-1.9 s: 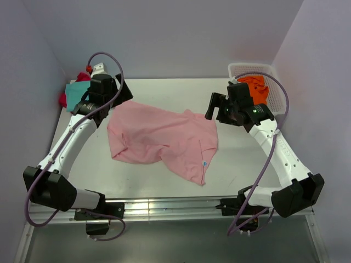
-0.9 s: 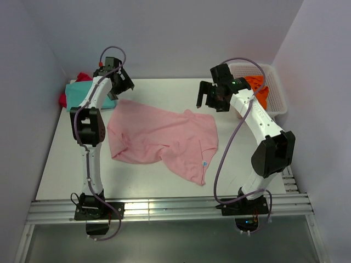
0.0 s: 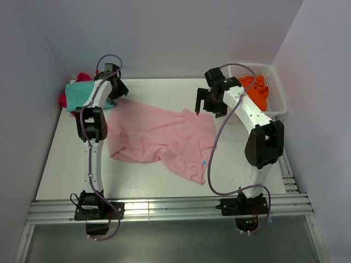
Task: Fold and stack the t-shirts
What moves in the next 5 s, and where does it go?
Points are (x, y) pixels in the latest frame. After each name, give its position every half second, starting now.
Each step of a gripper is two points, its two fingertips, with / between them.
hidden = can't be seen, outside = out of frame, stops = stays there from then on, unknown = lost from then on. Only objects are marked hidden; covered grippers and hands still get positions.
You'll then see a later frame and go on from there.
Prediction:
pink t-shirt: (163, 136) (163, 136) (164, 137) (164, 138) (162, 139) (163, 126) (171, 58) (168, 107) (168, 128) (168, 130) (169, 132)
robot's left gripper: (116, 104)/(126, 97) (120, 101)/(120, 101) (122, 104)/(122, 104) (129, 119)/(129, 119) (128, 120)/(128, 120) (126, 98)/(126, 98) (108, 33)/(108, 33) (120, 132)/(120, 132) (113, 137)/(126, 125) (123, 137)/(128, 133) (130, 123)/(130, 123)
robot's right gripper: (198, 114)/(216, 117) (200, 115)/(217, 118) (199, 106)/(215, 110) (196, 109)/(210, 114) (189, 116)/(195, 118) (192, 88)/(192, 88) (216, 34)/(216, 34) (201, 125)/(207, 127) (191, 143)/(206, 146) (194, 147)/(194, 147) (194, 150)/(194, 150)

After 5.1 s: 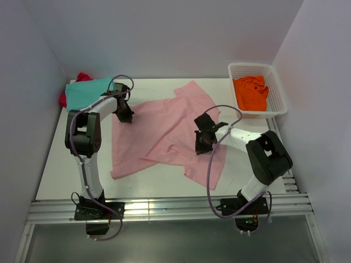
pink t-shirt: (169, 133) (172, 135) (175, 137) stops
robot's left gripper: (131, 122)/(131, 122) (133, 112)/(133, 112) (113, 100)/(127, 91) (118, 144)/(128, 137) (127, 155)/(135, 149) (130, 161)/(136, 154) (133, 161)/(137, 157) (133, 158)/(136, 155) (131, 157)/(134, 155) (135, 157)/(138, 154) (139, 157)/(140, 156)
robot's right gripper: (198, 153)/(198, 153) (201, 156)/(201, 156) (200, 140)/(210, 142) (202, 140)/(212, 142) (206, 149)/(215, 151) (207, 150)/(215, 152) (208, 152)/(216, 153) stops

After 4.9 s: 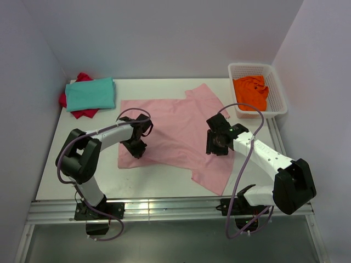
pink t-shirt: (176, 136) (176, 136) (176, 137) (177, 139) (177, 139) (177, 139) (172, 144) stops
robot's left gripper: (138, 158)/(140, 156) (139, 155)/(139, 155) (139, 158)/(139, 158) (138, 181)/(143, 177) (138, 159)/(148, 152) (138, 164)/(138, 164) (129, 175)/(129, 175) (126, 183)/(126, 183) (127, 187)/(127, 187) (131, 184)/(131, 184) (130, 183)/(131, 182)
robot's right gripper: (208, 153)/(217, 154) (209, 153)/(217, 154) (209, 153)/(217, 154) (208, 155)/(217, 156) (205, 148)/(213, 149) (205, 146)/(213, 147) (206, 149)/(213, 150) stops

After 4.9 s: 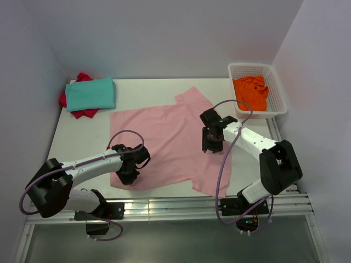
pink t-shirt: (171, 145) (171, 145) (171, 145) (171, 145) (170, 146) (170, 146) (170, 146) (171, 140) (172, 136) stops
robot's left gripper: (130, 183)/(130, 183) (128, 184)/(132, 181) (129, 186)/(132, 184) (130, 187)/(130, 187) (125, 197)/(128, 193) (130, 173)/(134, 170) (135, 129)/(135, 129) (133, 118)/(133, 118) (141, 108)/(141, 108) (134, 104)/(146, 94) (121, 121)/(130, 115)
robot's right gripper: (205, 151)/(213, 152) (205, 151)/(213, 152) (206, 152)/(213, 152) (206, 152)/(213, 152) (206, 152)/(214, 153) (206, 150)/(213, 151) (194, 120)/(194, 120) (198, 117)/(198, 117) (207, 110)/(207, 110) (201, 91)/(211, 97) (215, 115)/(228, 120)

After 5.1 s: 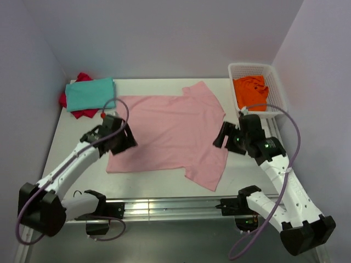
robot's left gripper: (124, 148)/(136, 143) (126, 181)/(134, 177) (120, 189)/(135, 177) (111, 178)/(121, 162) (110, 178)/(120, 162) (112, 171)/(116, 165) (113, 166)/(113, 166) (113, 166)/(113, 166) (113, 166)/(113, 166) (112, 165)/(112, 165) (113, 155)/(113, 155)
robot's right gripper: (214, 142)/(229, 147) (219, 170)/(234, 176) (217, 177)/(233, 183) (217, 172)/(233, 178) (218, 174)/(234, 179) (218, 173)/(234, 178) (216, 174)/(230, 180) (212, 182)/(222, 187) (209, 183)/(212, 184) (213, 177)/(213, 177) (210, 159)/(210, 159)

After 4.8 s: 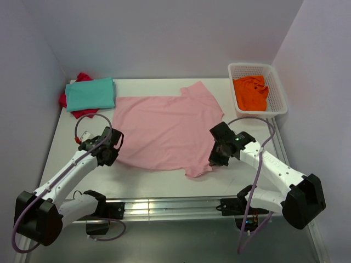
pink t-shirt: (170, 131) (171, 126) (169, 119) (168, 117) (168, 117) (168, 117) (168, 117) (168, 118) (169, 118) (171, 126) (173, 140)
robot's left gripper: (113, 158)/(113, 158) (113, 146)/(113, 146) (112, 128)/(112, 128) (111, 129)/(115, 125) (103, 126)/(113, 113) (103, 150)/(113, 138) (106, 149)/(116, 138) (110, 147)/(115, 141) (112, 143)/(112, 143) (111, 148)/(111, 148) (112, 166)/(113, 165)
robot's right gripper: (211, 164)/(211, 164) (209, 140)/(209, 140) (207, 118)/(207, 118) (201, 106)/(204, 107) (206, 109)/(221, 116) (213, 134)/(229, 142) (211, 133)/(226, 141) (213, 139)/(224, 144) (218, 140)/(218, 140) (224, 147)/(224, 148) (228, 164)/(229, 164)

